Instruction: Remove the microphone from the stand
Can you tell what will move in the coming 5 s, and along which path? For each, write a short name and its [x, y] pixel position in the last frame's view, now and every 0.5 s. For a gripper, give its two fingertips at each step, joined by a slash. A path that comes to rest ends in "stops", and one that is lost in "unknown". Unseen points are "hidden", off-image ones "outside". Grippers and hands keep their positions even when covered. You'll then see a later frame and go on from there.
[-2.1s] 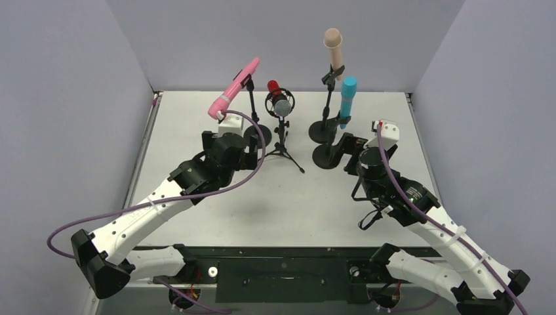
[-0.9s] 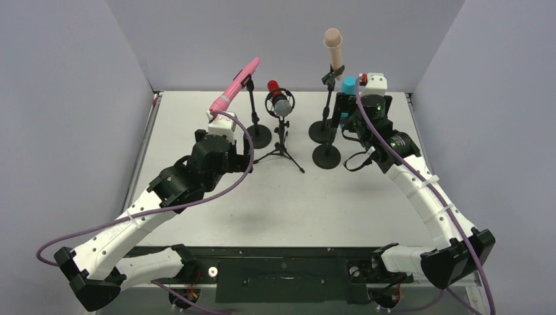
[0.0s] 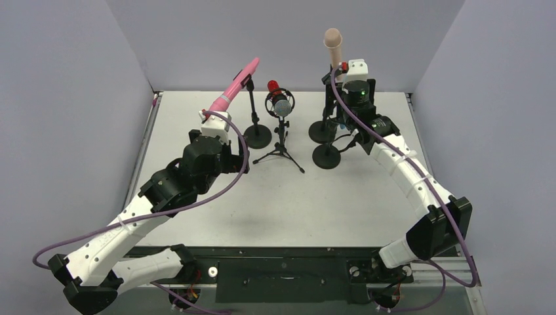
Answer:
blue microphone: [347, 101] [347, 101] [353, 104] [342, 124] [317, 145] [307, 148] [306, 147] [306, 147] [309, 146] [324, 142] [338, 138]
short black round-base stand: [330, 146] [330, 146] [336, 149] [320, 168] [296, 185] [289, 186] stops
robot's left gripper: [219, 148]/[248, 152] [221, 149]/[249, 154] [235, 150]/[262, 159] [264, 157]/[286, 169] [279, 173]/[297, 192] [274, 161]/[295, 180] [280, 159]/[301, 177] [290, 161]/[302, 172] [294, 163]/[296, 166] [290, 164]/[295, 167] [289, 164]/[294, 168]
robot's right gripper: [333, 100]/[356, 99] [340, 96]/[350, 96] [346, 103]/[356, 103] [338, 119]/[349, 119] [307, 141]/[318, 141] [300, 140]/[311, 140] [300, 140]/[311, 140] [300, 140]/[311, 140] [300, 139]/[311, 139] [304, 131]/[315, 132] [323, 129]/[335, 130]

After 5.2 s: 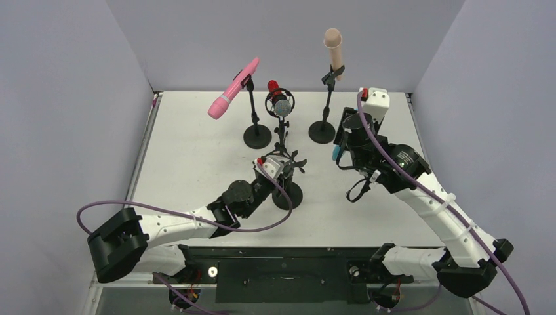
blue microphone: [344, 137] [369, 146] [374, 147] [373, 152] stops
short black round-base stand: [288, 185] [288, 187] [288, 187] [288, 187] [288, 187] [288, 187] [288, 187] [288, 187] [272, 189] [250, 189] [207, 167]
robot's left gripper: [287, 164]/[293, 168] [287, 163]/[293, 168] [280, 154]/[302, 169] [271, 152]/[294, 167] [268, 155]/[292, 170] [275, 151]/[299, 167] [280, 152]/[301, 165] [290, 156]/[301, 164] [293, 159]/[294, 160] [253, 157]/[255, 157] [197, 134]/[199, 134]
robot's right gripper: [343, 128]/[354, 131] [376, 135]/[385, 139] [373, 136]/[382, 139] [371, 145]/[379, 148] [368, 145]/[379, 150] [366, 145]/[381, 151] [370, 133]/[388, 142] [371, 119]/[391, 129] [358, 121]/[379, 129] [356, 122]/[378, 130] [347, 123]/[369, 130]

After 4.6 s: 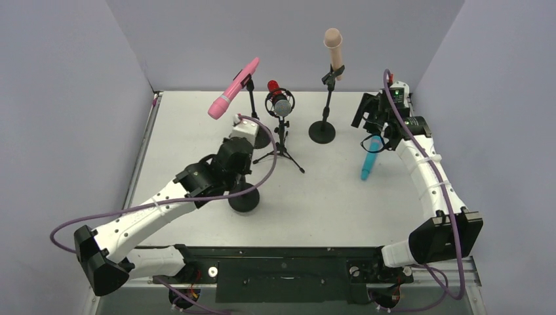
short black round-base stand: [243, 186] [205, 164] [193, 148] stops
robot's left gripper: [245, 153]/[247, 153] [193, 133]/[196, 132] [178, 117]/[180, 117] [166, 117]/[190, 110] [152, 100]/[179, 90] [173, 90]/[205, 86] [229, 133]/[258, 138] [232, 144]/[260, 150] [227, 147]/[255, 153] stops
robot's right gripper: [356, 122]/[377, 130] [346, 123]/[368, 130] [342, 125]/[365, 131] [340, 126]/[362, 132] [338, 127]/[361, 132] [339, 125]/[363, 131] [338, 109]/[363, 113] [324, 79]/[351, 75] [318, 60]/[345, 52] [325, 51]/[345, 45] [330, 50]/[338, 47]

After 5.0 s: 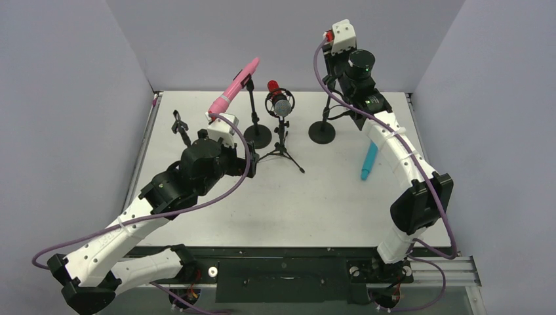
beige microphone: hidden hidden hidden [331, 95] [317, 120] [311, 133] stops
tall black round-base stand: [325, 114] [327, 118] [329, 139] [321, 157] [311, 178] [306, 188] stops
robot's left gripper: [231, 149]/[258, 155] [232, 148]/[260, 154] [236, 149]/[263, 155] [239, 149]/[265, 156] [240, 151]/[265, 158] [244, 154]/[269, 163] [262, 152]/[283, 165] [291, 155]/[310, 176] [298, 149]/[319, 169] stops
robot's right gripper: [330, 50]/[338, 47] [333, 55]/[341, 52] [333, 70]/[342, 67] [323, 97]/[332, 94] [299, 127]/[308, 125] [293, 135]/[317, 131] [289, 147]/[318, 133] [303, 157]/[330, 141] [322, 148]/[349, 136] [306, 141]/[328, 126] [296, 141]/[312, 126]

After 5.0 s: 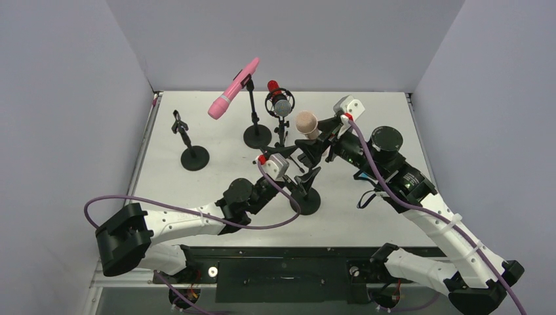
beige microphone: [311, 133] [308, 134] [308, 135] [309, 134] [310, 134] [320, 126] [346, 120] [349, 122] [355, 133] [351, 141] [351, 149]
robot's left gripper: [300, 148]/[320, 166] [301, 150]/[320, 166] [291, 151]/[310, 168] [292, 154]/[309, 170] [300, 162]/[302, 164] [296, 161]/[301, 166] [289, 156]/[304, 171] [281, 155]/[303, 175] [259, 155]/[282, 174] [252, 160]/[275, 178] [255, 162]/[278, 180]
robot's right gripper: [296, 140]/[310, 126] [297, 137]/[304, 130] [298, 137]/[305, 130] [299, 137]/[306, 130] [300, 137]/[307, 131] [309, 128]/[317, 123] [337, 117]/[346, 114] [342, 118]/[350, 117] [351, 120]/[359, 122] [347, 126]/[353, 128] [347, 138]/[353, 140]

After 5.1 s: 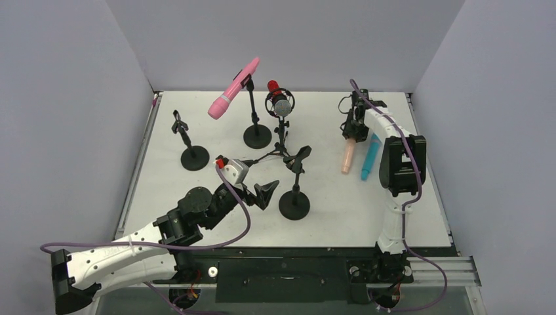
robot's left gripper: [256, 162]/[279, 180] [257, 163]/[279, 180] [258, 164]/[281, 181] [259, 164]/[282, 182] [263, 166]/[285, 182] [275, 172]/[292, 190] [284, 180]/[299, 201] [299, 179]/[308, 197] [303, 181]/[310, 196] [304, 184]/[308, 192] [302, 186]/[304, 190]
robot's right gripper: [348, 139]/[354, 141] [349, 145]/[355, 147] [346, 143]/[358, 147] [348, 134]/[361, 139] [351, 123]/[366, 128] [335, 129]/[352, 134] [339, 134]/[356, 140] [341, 136]/[358, 143] [341, 137]/[358, 143] [343, 136]/[360, 143] [337, 144]/[353, 149]

